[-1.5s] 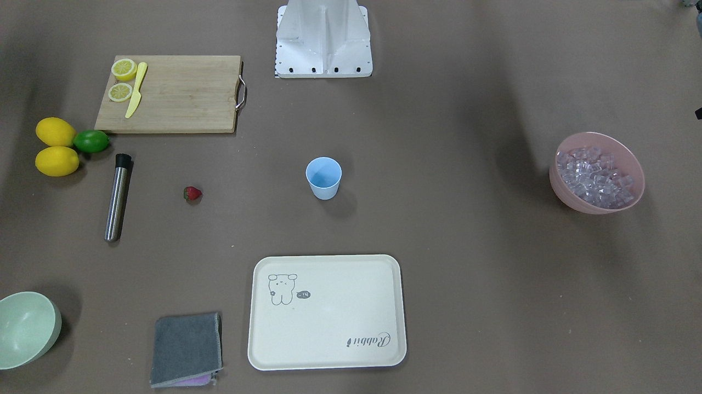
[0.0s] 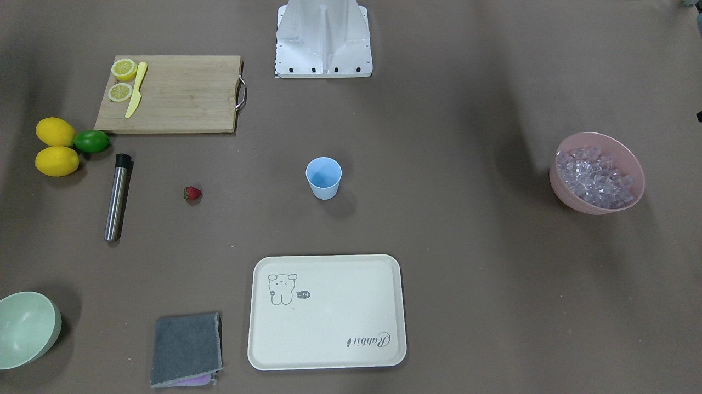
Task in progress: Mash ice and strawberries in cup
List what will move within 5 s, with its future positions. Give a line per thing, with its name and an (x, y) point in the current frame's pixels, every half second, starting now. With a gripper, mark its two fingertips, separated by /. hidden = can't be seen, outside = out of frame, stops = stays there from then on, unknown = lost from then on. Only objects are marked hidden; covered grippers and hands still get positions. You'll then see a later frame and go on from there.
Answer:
clear ice cube: (582, 166) (582, 166) (582, 166) (582, 166) (582, 166) (582, 166) (582, 166) (582, 166) (582, 166) (580, 167) (562, 173)
robot's left gripper: outside/(701, 120) outside outside outside/(667, 161) (635, 181)/(595, 174) (604, 180)/(572, 174) (597, 175)/(575, 171) (594, 172)/(575, 168) (590, 171)/(573, 168) (584, 168)/(575, 166) (602, 168)/(592, 165)

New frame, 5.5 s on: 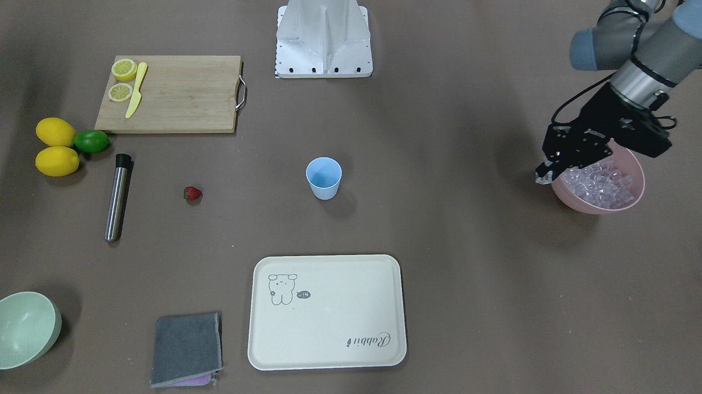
clear ice cube: (543, 178) (436, 175) (395, 178) (362, 182) (330, 186) stops
robot's left gripper: (544, 179)/(536, 176) (438, 177)/(429, 175) (355, 169)/(346, 167) (331, 165)/(322, 163) (338, 163)/(310, 156) (356, 161)/(319, 153) (415, 145)/(375, 140) (522, 151)/(479, 143) (596, 160)/(553, 148) (620, 177)/(578, 164) (622, 186)/(582, 173)

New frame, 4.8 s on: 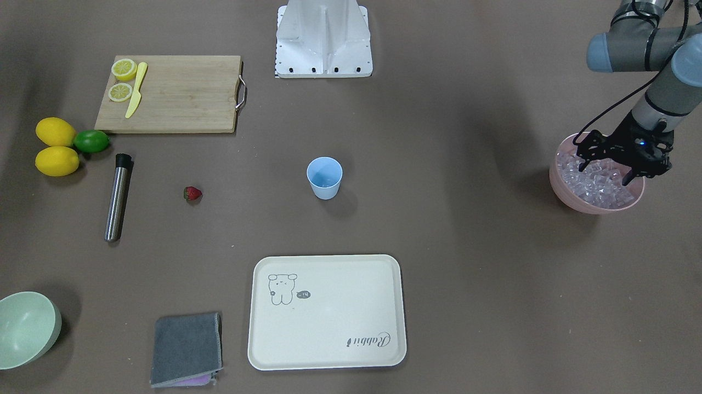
clear ice cube: (601, 185) (601, 185) (601, 185) (601, 185) (600, 186) (600, 187) (599, 188) (595, 191) (591, 195) (560, 194) (492, 187)
robot's left gripper: (622, 185)/(581, 171) (620, 187)/(584, 176) (614, 189)/(586, 180) (611, 191)/(587, 183) (605, 189)/(592, 185) (607, 187)/(595, 182) (602, 190)/(590, 186) (597, 195)/(585, 190) (596, 198)/(583, 193) (586, 202)/(573, 198) (531, 203)/(518, 200)

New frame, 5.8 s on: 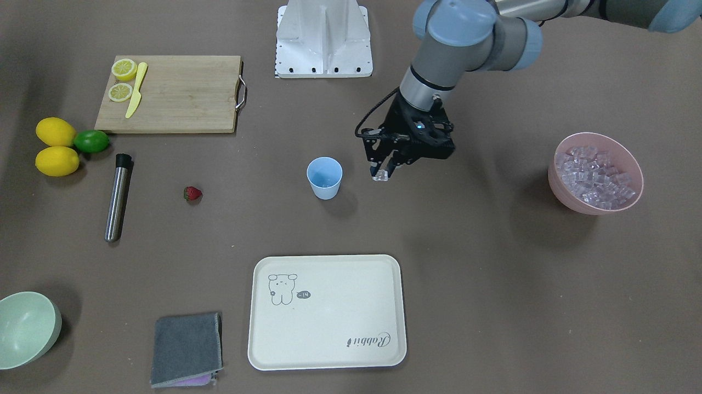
clear ice cube: (381, 175) (343, 166) (327, 167) (324, 174) (322, 181) stops
robot's left gripper: (379, 175)/(367, 174) (333, 162)/(322, 161) (327, 168)/(315, 167) (345, 165)/(308, 159) (405, 152)/(365, 143) (531, 161)/(488, 149) (619, 165)/(574, 152) (625, 165)/(584, 152) (627, 155)/(589, 141) (616, 162)/(581, 148) (613, 162)/(585, 150)

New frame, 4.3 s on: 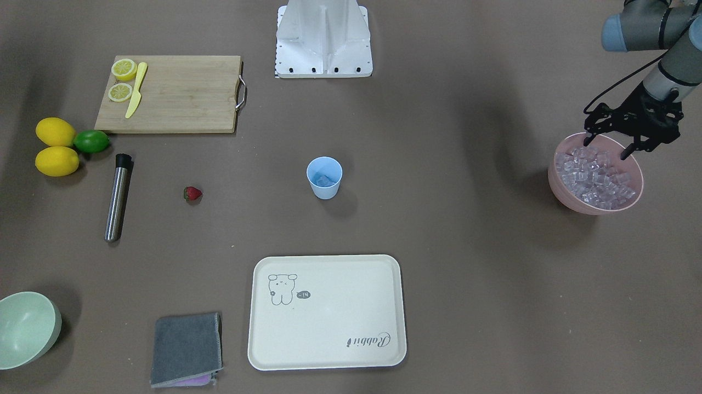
clear ice cube: (601, 159) (601, 159) (601, 159) (601, 159) (601, 158) (600, 158) (602, 158) (606, 158) (592, 161) (562, 168) (533, 174)
robot's left gripper: (621, 159)/(585, 145) (612, 163)/(582, 150) (612, 162)/(585, 149) (613, 163)/(586, 150) (614, 164)/(588, 151) (608, 164)/(590, 155) (607, 161)/(590, 153) (611, 160)/(594, 151) (613, 169)/(595, 160) (584, 174)/(567, 167) (543, 179)/(526, 173)

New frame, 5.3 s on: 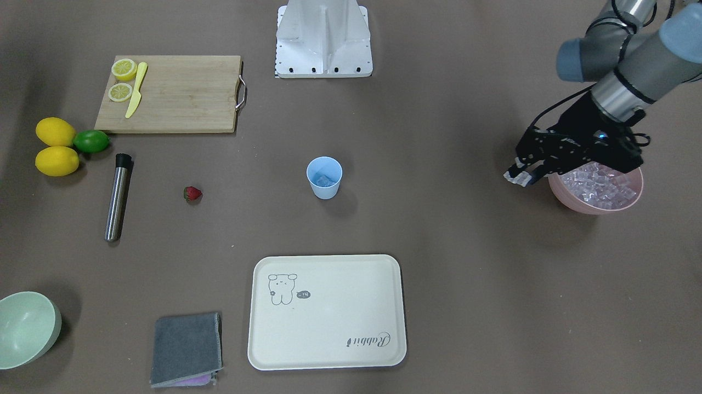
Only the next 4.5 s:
clear ice cube: (518, 177) (452, 174) (386, 170) (342, 164) (327, 162) (327, 172) (327, 178) stops
robot's left gripper: (506, 184)/(489, 179) (422, 185)/(406, 181) (360, 172)/(343, 169) (334, 160)/(317, 157) (332, 162)/(315, 159) (332, 163)/(315, 161) (342, 161)/(308, 156) (353, 157)/(316, 151) (429, 143)/(389, 137) (572, 150)/(528, 141)

